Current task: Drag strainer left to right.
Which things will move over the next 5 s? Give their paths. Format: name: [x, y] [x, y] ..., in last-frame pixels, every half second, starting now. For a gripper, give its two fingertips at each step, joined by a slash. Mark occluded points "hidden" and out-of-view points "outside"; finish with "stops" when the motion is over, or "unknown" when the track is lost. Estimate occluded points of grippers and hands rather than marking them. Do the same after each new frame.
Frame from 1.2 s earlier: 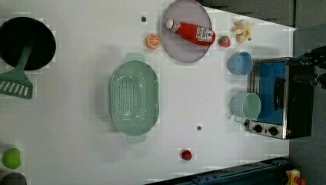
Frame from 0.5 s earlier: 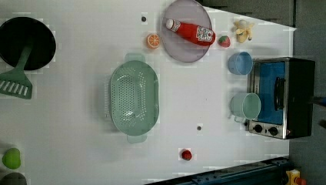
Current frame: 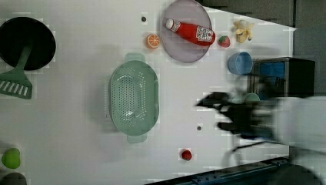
green oval strainer: [134, 98] [134, 98] [134, 98] [135, 98] [139, 101] [156, 100] [177, 96] [197, 96] [213, 97] [220, 97] [222, 97]
black two-finger gripper: [195, 105]/[216, 126] [157, 103]/[169, 127] [138, 101]/[144, 126] [141, 94]/[144, 119] [146, 95]/[149, 118] [161, 94]/[163, 117] [182, 90]/[182, 112] [200, 91]/[201, 112] [216, 91]/[216, 111] [223, 89]/[225, 110] [227, 92]/[234, 112]

